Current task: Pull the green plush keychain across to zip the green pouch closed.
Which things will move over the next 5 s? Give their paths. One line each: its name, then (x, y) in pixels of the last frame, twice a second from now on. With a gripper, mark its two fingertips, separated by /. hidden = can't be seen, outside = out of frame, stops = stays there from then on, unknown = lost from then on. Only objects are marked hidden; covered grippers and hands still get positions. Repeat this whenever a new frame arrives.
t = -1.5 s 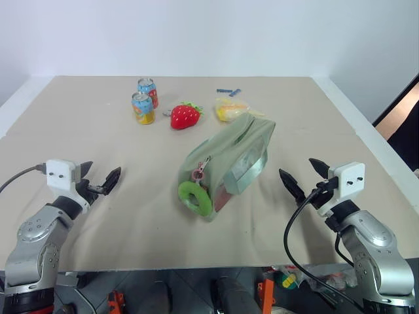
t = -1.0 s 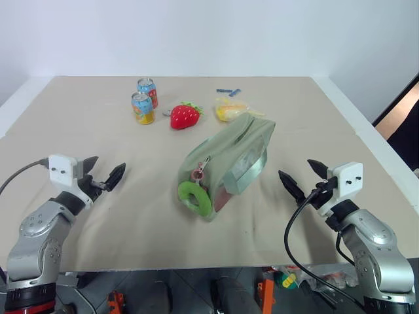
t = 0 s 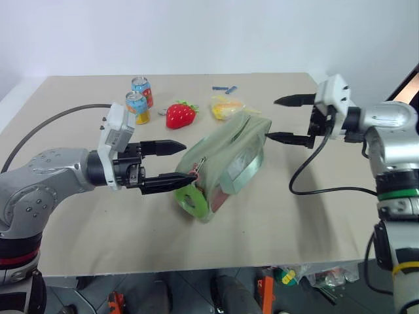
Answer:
green zip pouch with clear window: (225, 165) (223, 165) (221, 165) (217, 167) stops
green plush ring keychain: (192, 200) (180, 190) (168, 181) (158, 172) (153, 167) (153, 163) (151, 154) (161, 143) (208, 134) (199, 133) (192, 130)
left gripper: (187, 147)/(197, 177) (174, 144)/(187, 171) (162, 140)/(176, 165) (146, 148)/(162, 167) (128, 156)/(147, 169) (140, 159)/(156, 169) (148, 163)/(154, 166) (156, 154)/(160, 156) (197, 145)/(200, 148) (178, 146)/(186, 162) (161, 153)/(169, 166)
right gripper: (274, 102)/(264, 135) (273, 123)/(267, 143) (273, 144)/(269, 150) (268, 151)/(264, 157) (264, 154)/(259, 160) stops

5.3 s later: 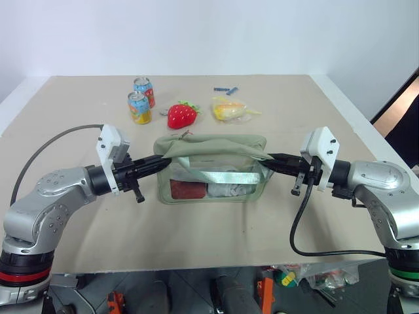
green zip pouch with clear window: (213, 168) (220, 171) (226, 173) (228, 179) (230, 182) (231, 183) (231, 178) (227, 154) (229, 145) (226, 144) (223, 143)
green plush ring keychain: hidden hidden hidden (209, 158) hidden (211, 159) (209, 139) (216, 98) (225, 82) (261, 77) (303, 128)
left gripper: (168, 157)/(172, 160) (173, 163)/(177, 167) (177, 167)/(182, 171) (178, 168)/(182, 171) (178, 167)/(182, 171) (178, 166)/(183, 170) (179, 160)/(183, 163) (178, 138)/(182, 141) (181, 130)/(185, 132) (177, 131)/(181, 133) (176, 132)/(180, 134)
right gripper: (263, 155)/(258, 161) (247, 108)/(237, 127) (220, 101)/(212, 127) (214, 126)/(216, 150) (209, 142)/(220, 164) (214, 152)/(219, 163) (218, 139)/(216, 145) (225, 98)/(222, 106) (236, 83)/(233, 91) (272, 78)/(268, 86) (312, 131)/(308, 135)

